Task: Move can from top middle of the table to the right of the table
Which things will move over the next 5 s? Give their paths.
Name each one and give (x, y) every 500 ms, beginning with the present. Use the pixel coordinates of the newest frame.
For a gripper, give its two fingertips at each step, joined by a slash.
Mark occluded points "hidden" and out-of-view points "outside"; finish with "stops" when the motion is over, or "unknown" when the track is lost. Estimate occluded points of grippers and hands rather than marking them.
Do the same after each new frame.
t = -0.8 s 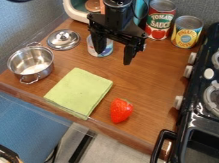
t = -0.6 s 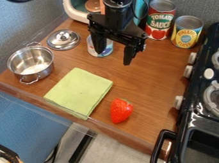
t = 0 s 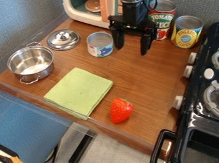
light blue tuna can: (100, 44) (100, 44) (100, 44) (100, 44) (103, 45) (108, 45) (115, 47) (122, 48) stops
black robot gripper: (119, 49)/(143, 55) (114, 39)/(137, 43) (109, 40)/(130, 44) (108, 42)/(125, 46) (112, 44)/(121, 46) (116, 43)/(120, 45) (120, 36)/(124, 37) (124, 28)/(128, 29) (121, 38)/(134, 42) (119, 50)/(140, 56) (125, 50)/(137, 55)

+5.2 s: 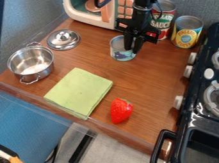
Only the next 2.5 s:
light blue tuna can: (123, 48) (120, 44) (122, 39) (134, 55) (141, 76) (144, 81)
black robot gripper: (128, 50)/(135, 53) (128, 45)/(132, 47) (130, 38)/(135, 40) (142, 54)/(147, 56) (150, 76)/(154, 79) (153, 83)/(158, 86)

